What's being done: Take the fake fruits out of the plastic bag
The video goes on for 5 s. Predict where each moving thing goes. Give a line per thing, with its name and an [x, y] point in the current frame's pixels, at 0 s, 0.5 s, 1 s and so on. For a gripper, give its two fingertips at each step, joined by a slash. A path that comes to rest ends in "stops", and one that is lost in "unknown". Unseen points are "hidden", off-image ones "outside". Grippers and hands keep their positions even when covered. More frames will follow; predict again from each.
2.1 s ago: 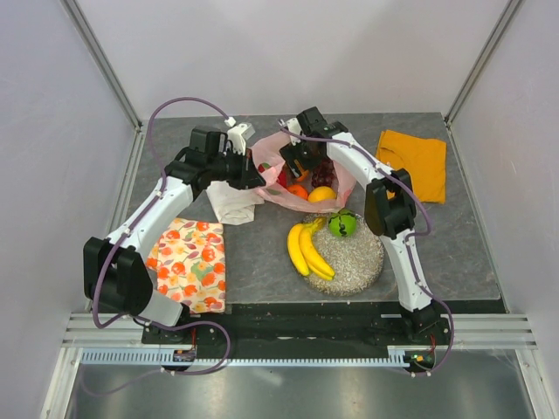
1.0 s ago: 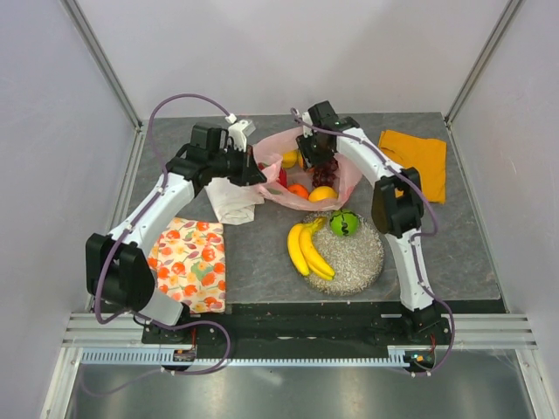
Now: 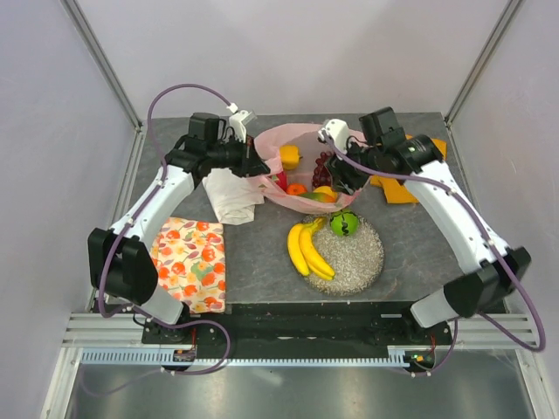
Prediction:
pink plastic bag: [309, 168] [310, 172] [312, 177] [311, 180] [310, 182] [310, 177] [308, 157] [304, 140] [305, 139] stops
green-orange mango: [318, 197] [315, 203] [313, 210] [311, 213] [310, 215] [310, 216] hidden hidden hidden [376, 205] [378, 225]
orange fruit: [296, 192] [297, 193] [295, 196] [294, 198] [293, 199] [292, 199] hidden hidden hidden [297, 161] [296, 161]
dark red grapes: [324, 169] [324, 171] hidden hidden hidden [324, 172] [316, 154] [310, 139] stops
yellow lemon: [324, 195] [324, 196] [325, 197] [323, 197] [323, 197] [322, 197] hidden hidden hidden [329, 155] [330, 155]
yellow bell pepper: [289, 157] [290, 161] [293, 167] [293, 167] [295, 168] [295, 168] hidden [283, 144] stops
robot's left gripper: [270, 170]/[270, 170] [264, 193]/[264, 193] [264, 197]/[264, 197] [264, 196]/[264, 196] [265, 194]/[265, 194] [266, 189]/[266, 189] [267, 179]/[267, 179] [274, 127]/[274, 127] [277, 149]/[277, 149] stops
robot's right gripper: [332, 188]/[339, 177] [321, 207]/[327, 196] [312, 202]/[321, 184] [306, 210]/[313, 190] [303, 210]/[307, 190] [306, 220]/[308, 201] [309, 213]/[311, 199] [314, 170]/[317, 156] [314, 147]/[321, 130] [349, 189]/[359, 173] [370, 219]/[383, 218]

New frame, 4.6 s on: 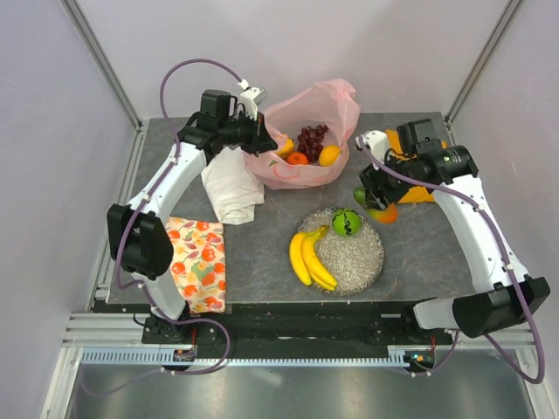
pink plastic bag: [307, 138] [307, 137] [307, 136] [308, 137] [305, 145] [297, 160] [298, 153] [299, 152] [299, 154] stops
green-orange mango: [376, 205] [377, 226] [370, 231] [366, 237] stops
robot's left gripper: [278, 146]/[278, 146] [274, 150]/[274, 150] [271, 152]/[271, 152] [270, 158]/[270, 158] [262, 178]/[262, 178] [236, 188]/[245, 194] [284, 145]/[288, 151] [295, 150]/[302, 157] [284, 161]/[292, 174] [283, 166]/[287, 185] [289, 155]/[287, 176]
robot's right gripper: [366, 204]/[378, 193] [368, 218]/[381, 220] [362, 224]/[374, 227] [359, 211]/[380, 214] [322, 155]/[338, 135] [309, 197]/[324, 184] [324, 186]/[341, 170] [340, 159]/[362, 154] [329, 158]/[342, 162] [335, 169]/[335, 169] [335, 171]/[335, 171]

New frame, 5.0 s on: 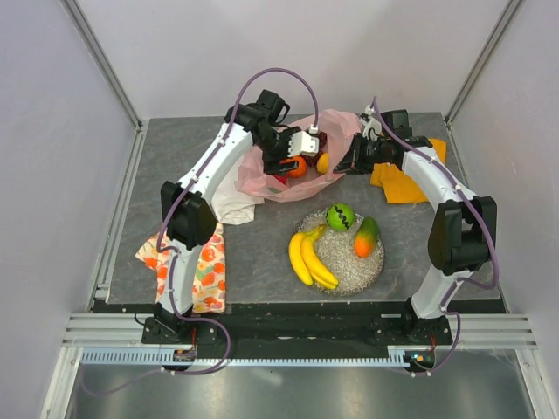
robot's left gripper: [287, 155]/[285, 176] [272, 158]/[272, 176] [267, 151]/[274, 165] [273, 156]/[278, 163] [274, 159]/[275, 160] [278, 160]/[278, 160] [269, 157]/[276, 163] [273, 159]/[278, 163] [273, 158]/[279, 163] [283, 162]/[283, 162] [276, 140]/[285, 147]

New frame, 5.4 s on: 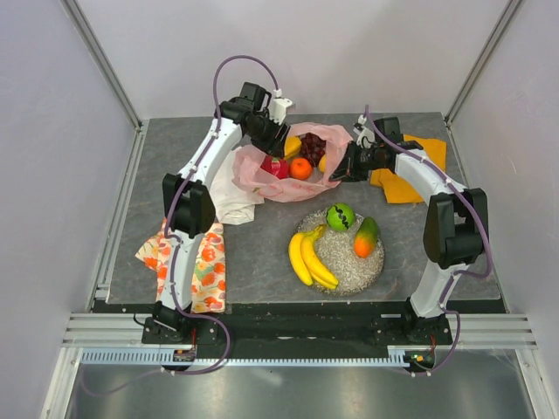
red dragon fruit: [275, 168] [277, 169] [280, 171] [281, 171] [282, 172] [283, 173] [283, 174] [283, 174] [284, 174] [288, 173] [298, 154]
robot's left gripper: [274, 150]/[284, 157] [275, 159]/[281, 162] [285, 168]/[285, 168] [284, 167]/[284, 167] [291, 145]/[291, 145] [285, 147]/[292, 151] [281, 161]/[290, 166] [282, 167]/[288, 171] [286, 170]/[288, 171] [289, 167]/[289, 167] [297, 149]/[297, 149]

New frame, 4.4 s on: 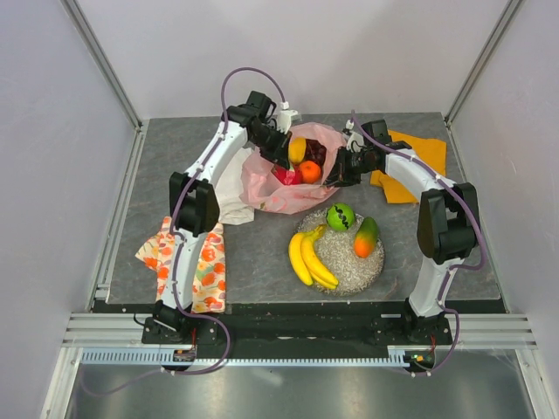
yellow banana bunch: [310, 258] [310, 258] [314, 260] [353, 285] [376, 289] [376, 289] [376, 290] [375, 294] [339, 284] [326, 276] [319, 270]
red dragon fruit: [286, 175] [297, 156] [304, 146] [285, 200] [286, 205] stops
robot's left gripper: [289, 168]/[289, 168] [296, 151]/[296, 151] [308, 124]/[308, 124] [318, 189]/[318, 189] [289, 187]/[293, 195] [268, 174]/[281, 187] [259, 168]/[274, 180] [258, 168]/[273, 179] [258, 164]/[273, 176] [260, 160]/[274, 172] [257, 164]/[272, 176]
robot's right gripper: [324, 186]/[325, 186] [326, 187]/[327, 187] [328, 179]/[328, 179] [337, 152]/[349, 152] [348, 170]/[360, 163] [379, 257]/[385, 235] [380, 285]/[379, 265] [375, 294]/[372, 280] [348, 291]/[346, 283] [319, 257]/[320, 249] [318, 270]/[320, 263]

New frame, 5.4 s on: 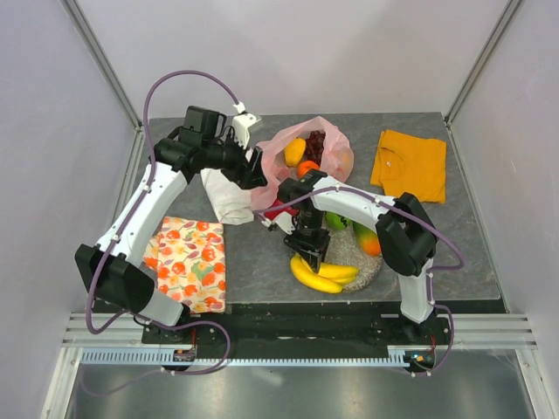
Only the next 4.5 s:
red dragon fruit: [286, 204] [286, 204] [286, 204] [286, 204] [280, 203] [276, 202] [270, 202] [279, 201] [286, 209] [308, 227]
robot's left gripper: [252, 169]/[267, 182] [251, 164]/[266, 177] [243, 179]/[257, 190] [242, 184]/[255, 195] [236, 189]/[248, 198] [229, 201]/[242, 208] [228, 200]/[242, 207] [227, 199]/[241, 205] [230, 188]/[243, 195] [233, 184]/[246, 190]
robot's right gripper: [315, 271]/[319, 265] [297, 259]/[306, 238] [301, 243]/[309, 221] [299, 226]/[299, 201] [289, 213]/[284, 187] [286, 210]/[280, 183] [274, 201]/[269, 191] [282, 196]/[280, 190] [290, 202]/[290, 196] [309, 220]/[311, 216]

